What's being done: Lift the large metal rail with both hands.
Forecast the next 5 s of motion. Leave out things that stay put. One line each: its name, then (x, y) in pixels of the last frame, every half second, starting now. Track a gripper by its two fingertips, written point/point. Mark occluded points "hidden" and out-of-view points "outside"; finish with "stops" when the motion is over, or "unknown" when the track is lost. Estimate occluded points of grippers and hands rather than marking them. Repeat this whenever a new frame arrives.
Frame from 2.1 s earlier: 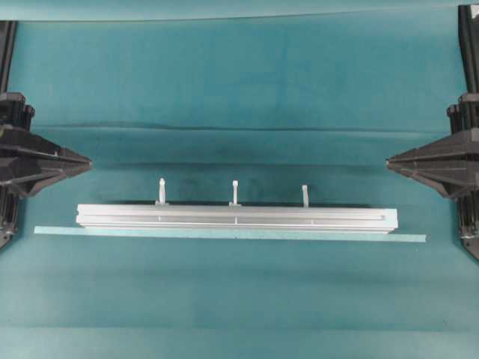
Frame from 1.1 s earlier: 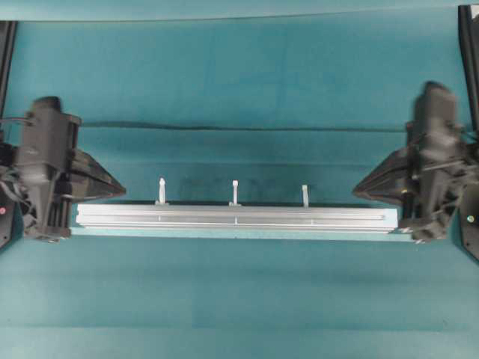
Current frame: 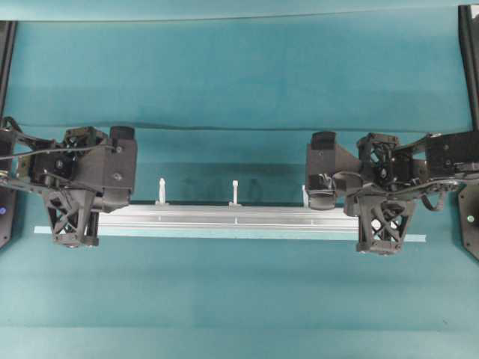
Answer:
large metal rail: (237, 218) (237, 218) (237, 218) (237, 218) (237, 218) (237, 217) (237, 217) (237, 214) (238, 210) (240, 202) (240, 193)
left gripper: (129, 205)/(129, 202) (128, 225)/(128, 187) (138, 230)/(139, 190) (145, 232)/(147, 197) (147, 231)/(148, 200) (148, 228)/(149, 206) (149, 226)/(150, 207) (146, 224)/(147, 204) (141, 220)/(142, 199) (135, 213)/(136, 190) (127, 206)/(128, 180)
right gripper: (344, 212)/(344, 209) (335, 229)/(336, 194) (328, 238)/(329, 197) (325, 240)/(326, 202) (320, 239)/(321, 207) (318, 232)/(319, 211) (317, 230)/(318, 211) (320, 228)/(321, 208) (325, 225)/(326, 204) (335, 219)/(335, 195) (342, 209)/(343, 183)

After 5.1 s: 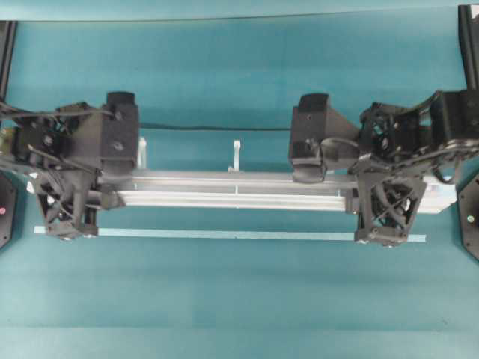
large metal rail: (240, 191) (243, 177) (248, 165) (247, 163) (246, 161) (242, 171) (244, 192) (241, 202) (238, 210) (238, 215) (237, 217)
left gripper: (126, 204)/(127, 178) (120, 190)/(120, 161) (116, 180)/(115, 148) (114, 179)/(114, 146) (113, 177)/(112, 144) (119, 187)/(118, 156) (140, 205)/(140, 180) (148, 214)/(149, 192) (153, 221)/(155, 201) (157, 225)/(158, 206) (157, 227)/(158, 208)
right gripper: (344, 207)/(344, 181) (354, 196)/(354, 167) (366, 190)/(367, 158) (367, 188)/(367, 155) (367, 186)/(368, 153) (357, 192)/(358, 161) (338, 208)/(339, 183) (325, 216)/(326, 194) (316, 223)/(317, 203) (313, 228)/(314, 208) (311, 230)/(311, 210)

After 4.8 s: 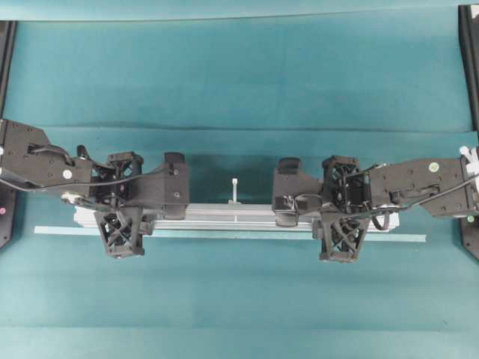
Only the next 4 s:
left gripper: (156, 227)/(158, 208) (157, 227)/(159, 208) (157, 228)/(159, 209) (157, 229)/(159, 209) (156, 229)/(157, 209) (156, 229)/(157, 209) (152, 227)/(154, 201) (148, 224)/(150, 189) (143, 221)/(146, 178)
right gripper: (311, 230)/(311, 210) (311, 230)/(311, 211) (311, 230)/(311, 211) (311, 231)/(311, 212) (310, 231)/(311, 212) (309, 231)/(311, 210) (313, 224)/(315, 196) (318, 215)/(320, 179) (322, 206)/(326, 161)

